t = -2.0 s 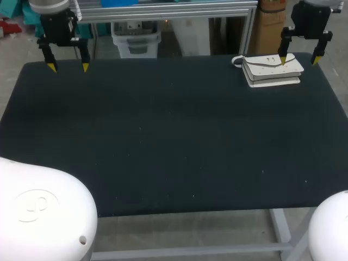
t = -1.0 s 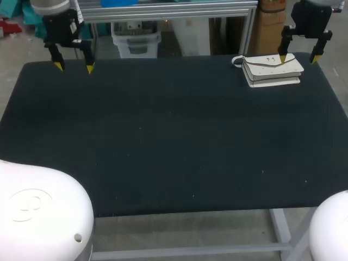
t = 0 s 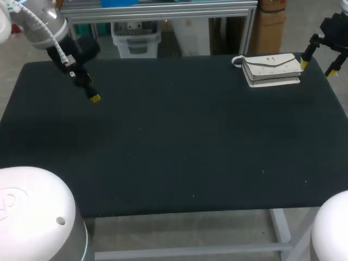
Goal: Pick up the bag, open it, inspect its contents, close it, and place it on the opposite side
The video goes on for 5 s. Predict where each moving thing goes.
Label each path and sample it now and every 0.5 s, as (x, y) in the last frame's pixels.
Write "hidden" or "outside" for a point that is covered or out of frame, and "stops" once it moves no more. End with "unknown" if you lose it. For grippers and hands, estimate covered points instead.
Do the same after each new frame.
white handbag: (272, 70) (272, 70) (272, 70) (272, 70) (272, 70) (272, 70) (272, 70) (272, 70) (272, 70) (269, 71) (267, 76)
robot's left gripper: (92, 88) (95, 89) (103, 91) (109, 92) (110, 91) (112, 91) (114, 95) stops
robot's right gripper: (317, 70) (316, 72) (312, 74) (316, 67) (317, 66) (317, 63) (310, 67) (304, 66) (298, 65) (295, 66) (294, 71)

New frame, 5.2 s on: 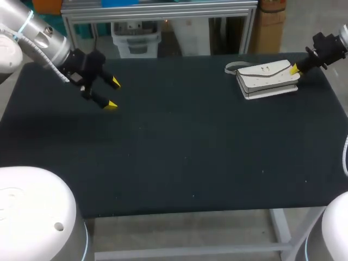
white handbag: (267, 79) (262, 88) (262, 90) (262, 90) (253, 94) (243, 99) (238, 101) (229, 103) (207, 113) (191, 124) (182, 124)
robot's right gripper: (294, 73) (290, 83) (296, 83) (291, 86) (286, 86) (268, 89) (264, 91) (258, 89) (233, 105) (220, 121) (211, 122)

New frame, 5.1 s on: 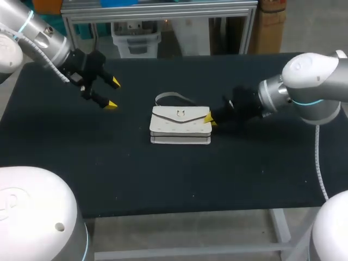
white handbag: (181, 124) (177, 124) (174, 125) (171, 125) stops
robot's left gripper: (114, 94) (114, 94) (114, 94) (114, 94) (114, 94) (114, 94) (114, 94) (117, 94) (127, 101) (129, 103) (130, 102)
robot's right gripper: (209, 122) (203, 123) (199, 123) (202, 120) (210, 113) (215, 109) (223, 104) (221, 104) (214, 113) (214, 119) (206, 127)

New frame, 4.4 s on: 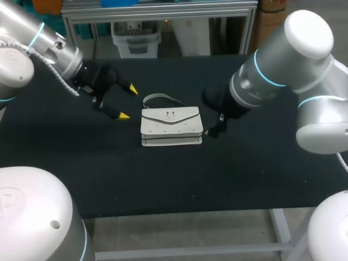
robot's left gripper: (129, 104) (130, 103) (130, 102) (128, 101) (130, 102) (132, 102) (133, 103) (135, 105) (139, 108) (142, 109) (149, 114)
robot's right gripper: (214, 119) (207, 125) (198, 130) (194, 129) (194, 128) (193, 127) (191, 125) (189, 128) stops

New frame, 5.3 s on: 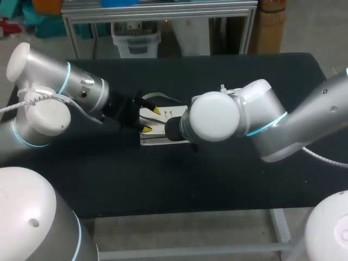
white handbag: (170, 124) (170, 124) (170, 123) (167, 121) (166, 123) (166, 123) (166, 123) (166, 122) (166, 122) (165, 120) (163, 116)
robot's left gripper: (152, 119) (157, 117) (157, 115) (146, 98) (145, 99) (149, 105) (155, 108) (158, 104) (155, 102) (154, 98) (150, 92)

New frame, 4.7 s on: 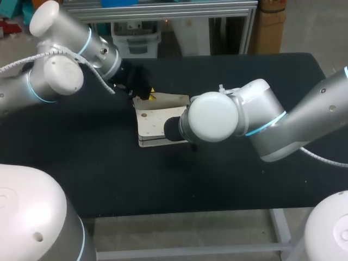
white handbag: (165, 119) (162, 115) (160, 111) (158, 109) (167, 106) (175, 108) (175, 111) stops
robot's left gripper: (153, 95) (151, 89) (151, 82) (150, 81) (155, 76) (163, 80) stops
robot's right gripper: (188, 128) (186, 125) (190, 110) (195, 106) (197, 103) (193, 95) (193, 93) (194, 91) (191, 91) (187, 93) (185, 97)

